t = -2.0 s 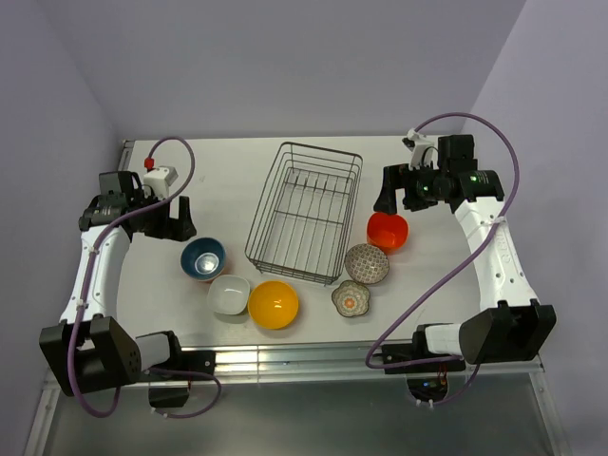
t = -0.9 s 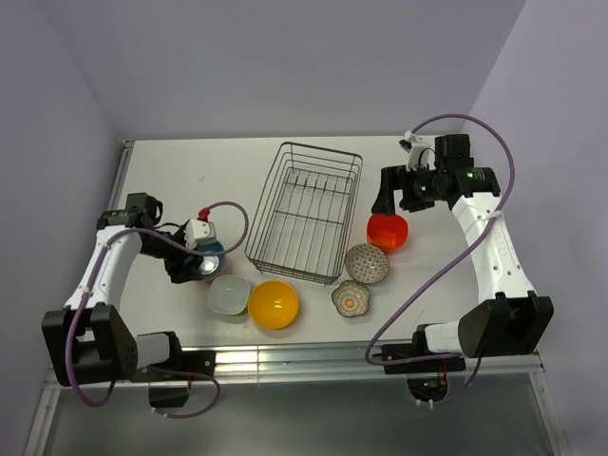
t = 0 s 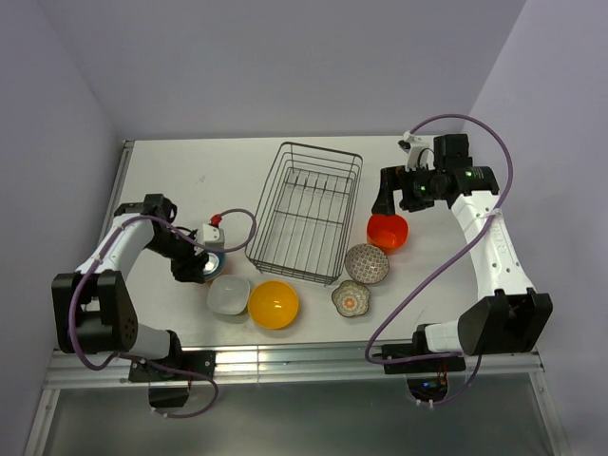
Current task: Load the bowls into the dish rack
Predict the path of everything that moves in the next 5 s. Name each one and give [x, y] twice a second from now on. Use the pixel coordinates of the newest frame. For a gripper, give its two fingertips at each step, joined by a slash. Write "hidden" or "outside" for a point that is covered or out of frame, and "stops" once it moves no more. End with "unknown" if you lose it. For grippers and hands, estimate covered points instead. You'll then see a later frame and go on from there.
blue bowl: [203, 258] [203, 258] [203, 257] [203, 256] [202, 229] [222, 164] [271, 165] [279, 164] [282, 168] [289, 166] [307, 162]
robot's left gripper: [204, 268]/[205, 281] [204, 270]/[205, 281] [204, 275]/[204, 280] [205, 274]/[205, 275] [201, 247]/[201, 248] [234, 187]/[235, 189] [284, 189]/[285, 191] [292, 186]/[293, 187] [295, 190]/[296, 192] [291, 184]/[299, 198] [282, 181]/[301, 210]
robot's right gripper: [373, 210]/[400, 205] [374, 211]/[400, 206] [374, 211]/[401, 206] [374, 211]/[400, 206] [378, 200]/[403, 199] [375, 144]/[398, 153] [310, 149]/[328, 158] [284, 166]/[302, 172] [285, 165]/[295, 169] [290, 163]/[299, 166] [307, 159]/[319, 159]

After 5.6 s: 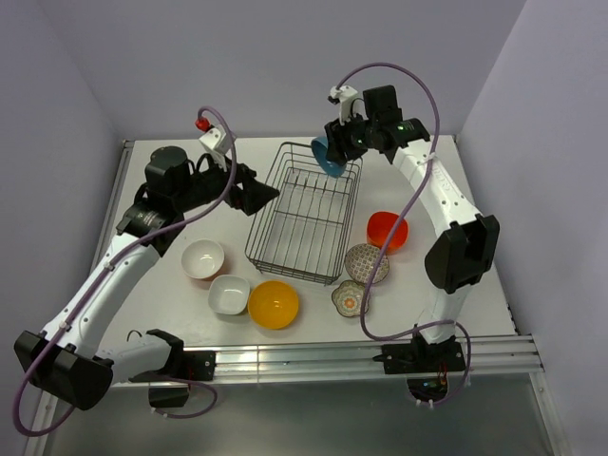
blue bowl: [329, 157] [344, 150] [343, 161] hidden hidden hidden hidden hidden hidden hidden [345, 176]
robot's left gripper: [256, 173]/[278, 190] [241, 174]/[263, 184] [239, 175]/[260, 184] [238, 178]/[259, 185] [237, 179]/[257, 187] [236, 184]/[257, 191] [237, 185]/[257, 192] [236, 186]/[256, 193] [235, 186]/[255, 193] [233, 185]/[253, 192] [210, 193]/[232, 197]
robot's right gripper: [327, 157]/[340, 148] [341, 157]/[350, 142] [344, 171]/[344, 153] [346, 179]/[341, 163] [350, 173]/[343, 156] [350, 178]/[342, 163] [351, 179]/[342, 165] [352, 182]/[342, 169] [351, 182]/[341, 169] [356, 183]/[340, 163] [349, 169]/[336, 141]

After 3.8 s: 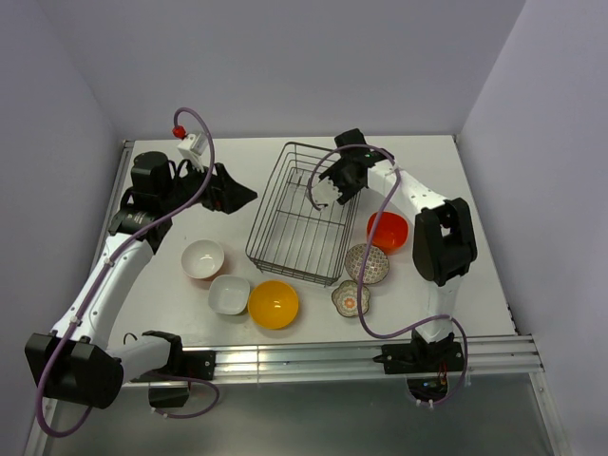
orange bowl with white inside: [202, 260] [202, 260] [202, 260] [202, 260] [202, 260] [202, 260] [197, 245] [194, 174] [255, 158] [273, 154] [281, 156]
robot's left gripper: [236, 186]/[256, 193] [234, 185]/[254, 193] [225, 188]/[245, 193] [187, 214]/[211, 223] [172, 244]/[192, 248] [178, 256]/[193, 258] [186, 252]/[186, 252] [177, 159]/[177, 159] [237, 153]/[237, 153] [252, 149]/[252, 149] [237, 127]/[269, 130]
robot's right gripper: [352, 182]/[341, 169] [356, 186]/[340, 166] [354, 178]/[339, 155] [327, 143]/[334, 106] [311, 163]/[330, 135] [301, 170]/[322, 153] [294, 174]/[317, 165] [289, 160]/[311, 153] [280, 149]/[300, 145] [287, 152]/[289, 151] [291, 156]/[292, 156]

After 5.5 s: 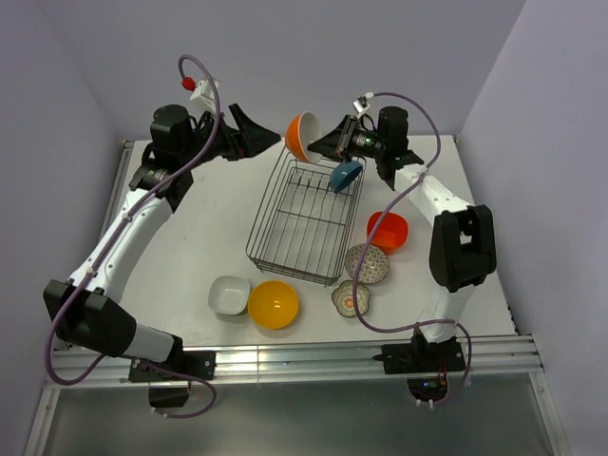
orange bowl with white inside: [304, 138] [305, 135] [307, 139] [307, 139] [308, 140] [305, 133] [302, 128] [311, 137] [321, 152] [324, 159] [325, 167]
robot's left gripper: [260, 139]/[280, 137] [286, 148]/[306, 143] [291, 142]/[310, 140] [292, 142]/[311, 140] [293, 144]/[309, 142] [292, 135]/[309, 135] [291, 122]/[309, 128] [304, 132]/[320, 144] [313, 149]/[326, 163] [314, 155]/[326, 170] [316, 164]/[327, 179]
robot's right gripper: [309, 147]/[309, 147] [306, 145]/[307, 146] [307, 149]/[307, 150] [308, 149]/[308, 150] [308, 151]/[309, 152] [309, 137]/[318, 149] [347, 137]/[362, 148] [396, 133]/[415, 145] [402, 131]/[421, 143] stops

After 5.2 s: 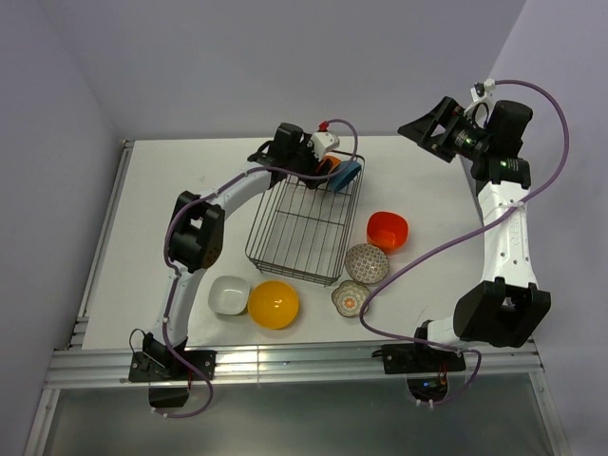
square green bowl with white inside: [229, 295] [229, 295] [229, 295] [229, 295] [229, 295] [229, 295] [229, 295] [229, 295] [224, 296] [204, 276] [211, 212]
robot's left gripper: [315, 165]/[326, 180] [313, 158]/[328, 180] [300, 129]/[320, 152] [246, 135]/[269, 152] [223, 243]/[235, 265] [206, 259]/[216, 281] [207, 264]/[216, 283] [211, 264]/[219, 284] [216, 274]/[221, 287] [207, 276]/[207, 276] [173, 176]/[173, 176]
robot's right gripper: [401, 129]/[419, 141] [400, 128]/[418, 141] [400, 142]/[421, 150] [373, 213]/[397, 203] [367, 242]/[389, 228] [367, 240]/[389, 226] [365, 233]/[387, 221] [364, 230]/[386, 219] [363, 229]/[386, 218] [360, 222]/[383, 212] [355, 190]/[378, 183]

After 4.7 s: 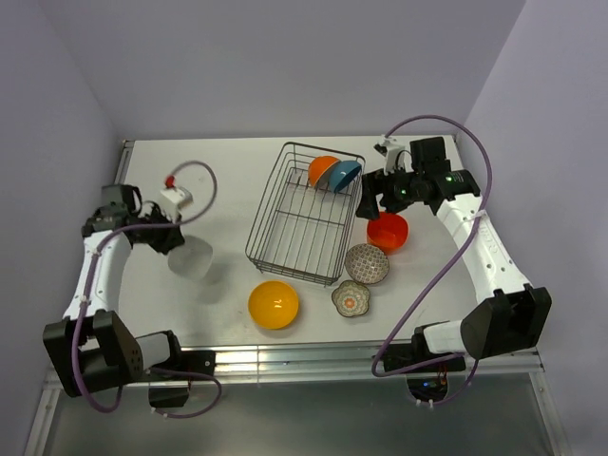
square green bowl with white inside: [190, 257] [230, 170] [316, 164] [330, 155] [336, 157] [334, 152] [326, 146] [325, 147] [322, 147] [309, 144] [299, 142]
robot's left gripper: [185, 242]/[185, 242] [214, 155]/[214, 155] [298, 152]/[298, 152] [311, 144]/[311, 144] [314, 146]/[321, 147] [292, 135]/[322, 138] [304, 147]/[325, 150] [310, 151]/[326, 153] [310, 152]/[323, 153] [292, 136]/[307, 140] [290, 143]/[302, 154]
robot's right gripper: [358, 213]/[380, 203] [353, 177]/[377, 172] [352, 163]/[375, 161] [342, 165]/[361, 163] [351, 160]/[351, 160] [345, 152]/[345, 152] [332, 149]/[332, 149] [330, 152]/[330, 152] [326, 153]/[332, 154] [337, 153]/[349, 156] [375, 154]/[390, 159]

